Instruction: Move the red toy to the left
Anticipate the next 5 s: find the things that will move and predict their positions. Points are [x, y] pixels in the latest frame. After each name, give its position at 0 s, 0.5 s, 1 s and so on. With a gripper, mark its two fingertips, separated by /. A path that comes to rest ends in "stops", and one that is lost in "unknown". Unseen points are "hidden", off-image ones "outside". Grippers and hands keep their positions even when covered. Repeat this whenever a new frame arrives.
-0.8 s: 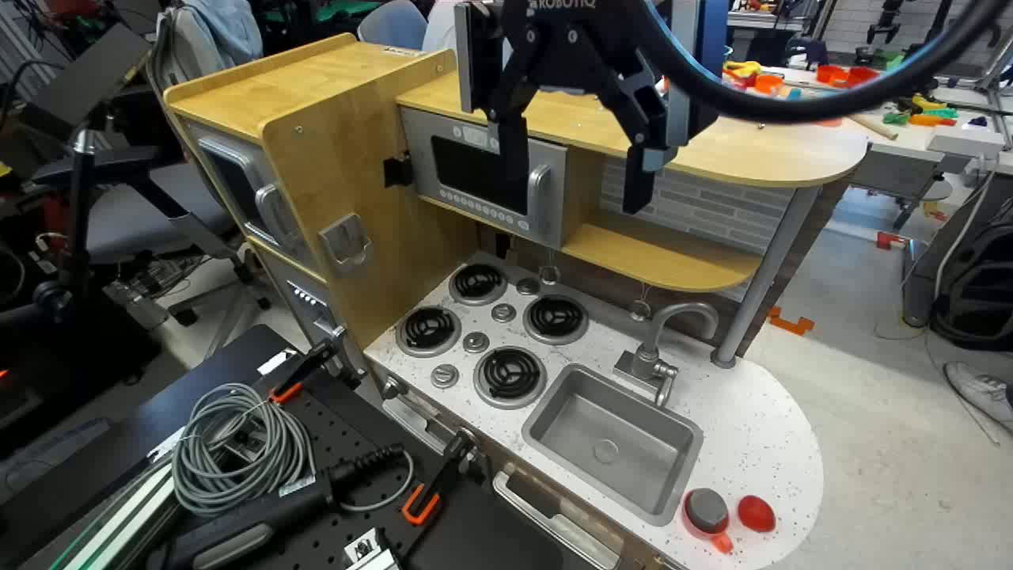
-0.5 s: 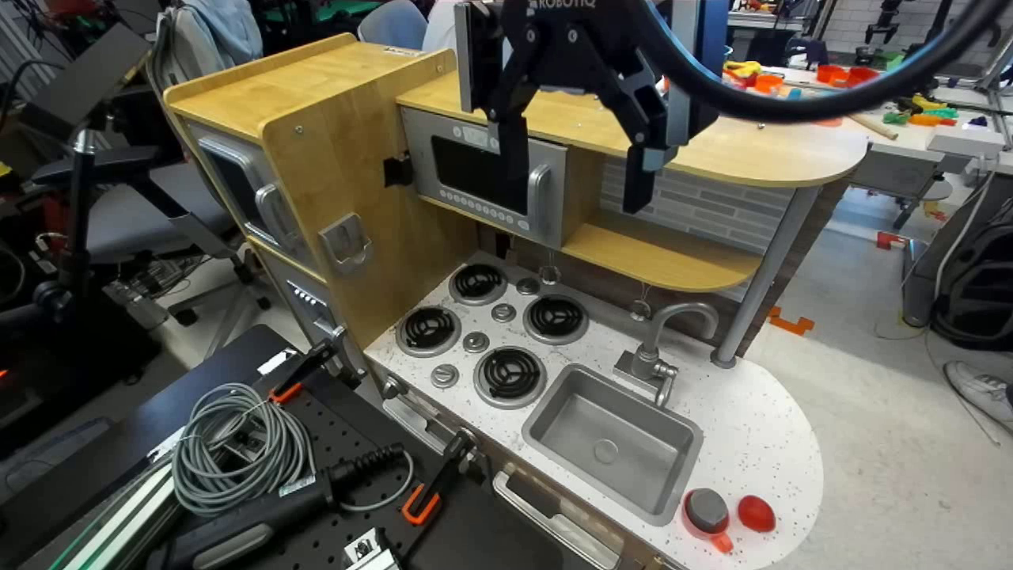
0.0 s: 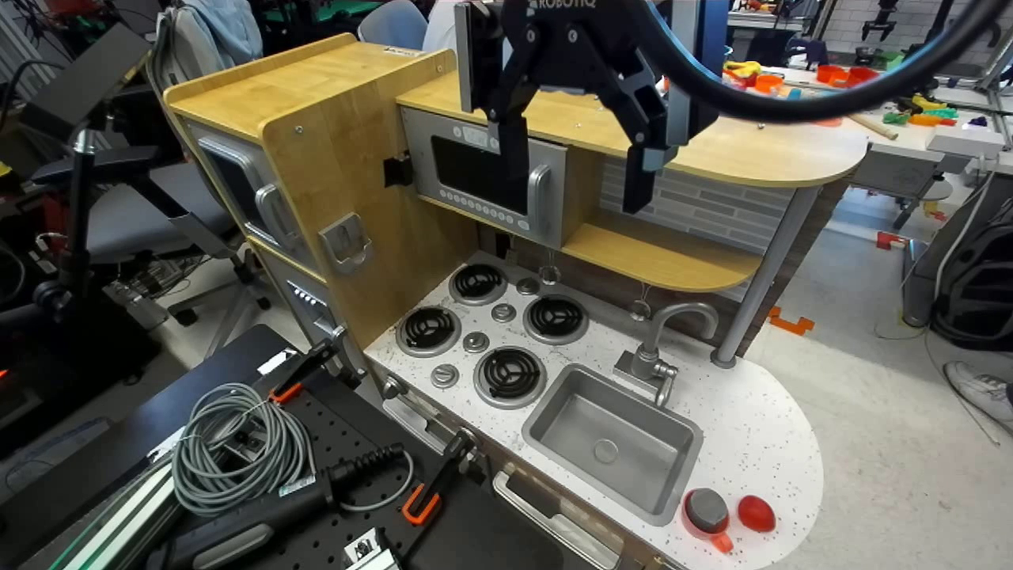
gripper: [639, 206]/[525, 178] [638, 211]/[526, 182] [740, 315]/[628, 270] [887, 536]/[771, 434] outside/[815, 515] outside/[827, 523] outside/[813, 511] outside/[797, 501] [789, 568]/[781, 502] [781, 554]/[773, 491] [765, 550]/[758, 489]

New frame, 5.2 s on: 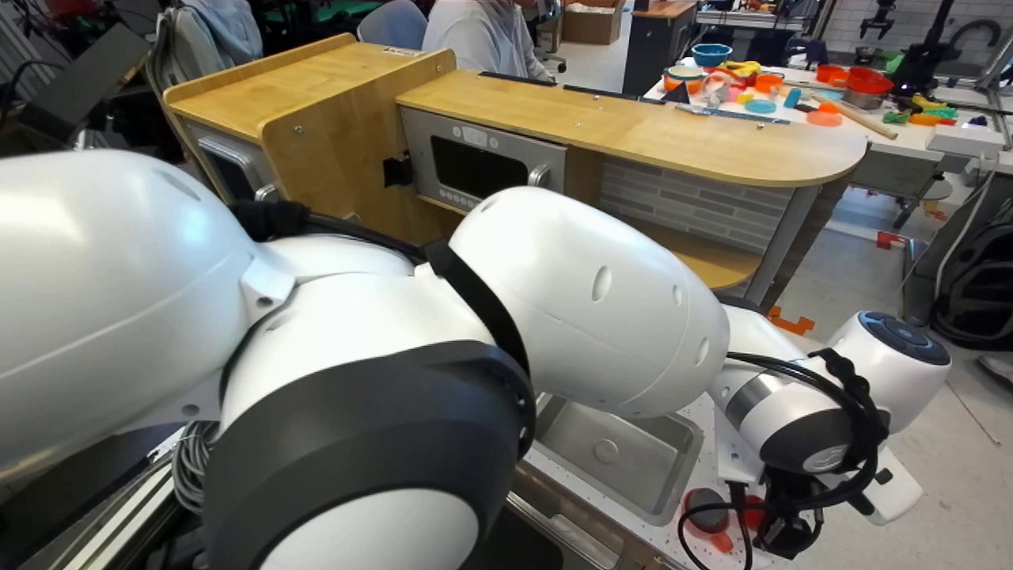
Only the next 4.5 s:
red round toy: [757, 513] [757, 513] [755, 498] [753, 482] [752, 466] [742, 469] stops
gripper: [762, 547]/[755, 487] [756, 540]/[751, 500] [756, 533]/[752, 504] [766, 514]/[761, 485] [754, 488]/[749, 460] [741, 487]/[736, 460] [738, 497]/[732, 465] [768, 503]/[750, 445] [856, 524]/[800, 448] [932, 551]/[826, 459]

